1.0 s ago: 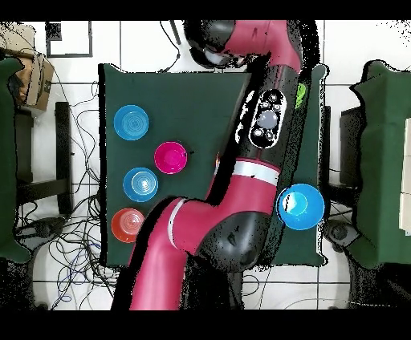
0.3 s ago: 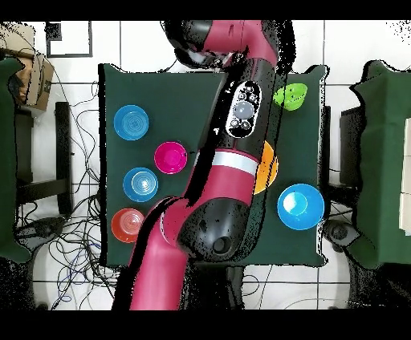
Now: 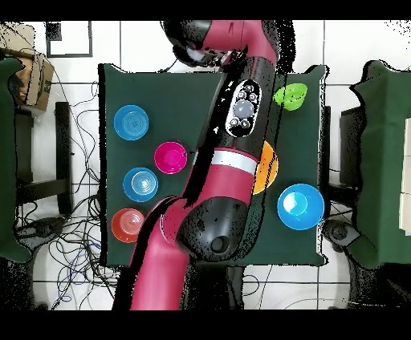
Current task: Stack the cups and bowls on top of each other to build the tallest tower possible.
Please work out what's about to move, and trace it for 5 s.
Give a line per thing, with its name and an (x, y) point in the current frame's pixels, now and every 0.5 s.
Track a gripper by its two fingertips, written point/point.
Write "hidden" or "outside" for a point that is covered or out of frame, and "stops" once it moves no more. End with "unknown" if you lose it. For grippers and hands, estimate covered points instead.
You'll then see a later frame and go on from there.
gripper: (216, 52)/(227, 60) (213, 45)/(223, 55) (217, 33)/(226, 45) (212, 35)/(221, 47) (206, 38)/(215, 50) (201, 43)/(210, 55) (194, 44)/(204, 55) (188, 47)/(197, 58) (189, 48)/(198, 60) (184, 49)/(192, 61) (178, 52)/(185, 65)

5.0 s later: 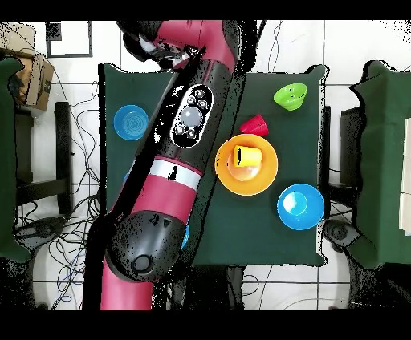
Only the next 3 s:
gripper: (177, 52)/(184, 65) (177, 52)/(184, 65) (172, 51)/(179, 64) (168, 51)/(175, 63) (198, 48)/(205, 61) (256, 48)/(263, 60) (284, 60)/(292, 71)

